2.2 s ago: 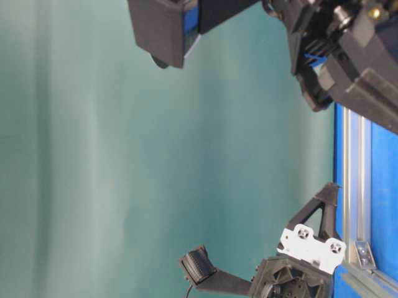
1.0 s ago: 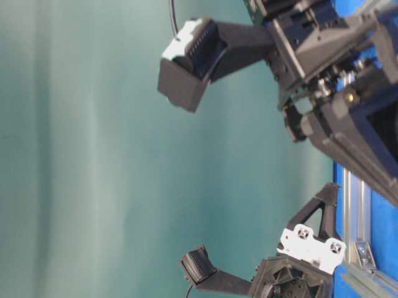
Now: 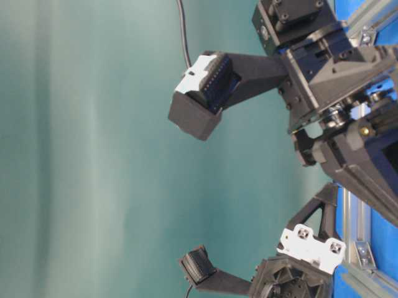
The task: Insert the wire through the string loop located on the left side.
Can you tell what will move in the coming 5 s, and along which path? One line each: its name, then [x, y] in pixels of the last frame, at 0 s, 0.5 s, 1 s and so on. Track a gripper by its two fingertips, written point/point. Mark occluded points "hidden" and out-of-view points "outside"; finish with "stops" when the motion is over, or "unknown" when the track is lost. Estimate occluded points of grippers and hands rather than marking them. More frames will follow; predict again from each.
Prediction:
left gripper: [336, 184]/[334, 183] [336, 184]/[334, 183] [336, 184]/[334, 183] [336, 184]/[334, 183] [336, 184]/[334, 183] [335, 211]/[333, 211] [330, 263]/[329, 262] [324, 297]/[322, 297] outside outside outside

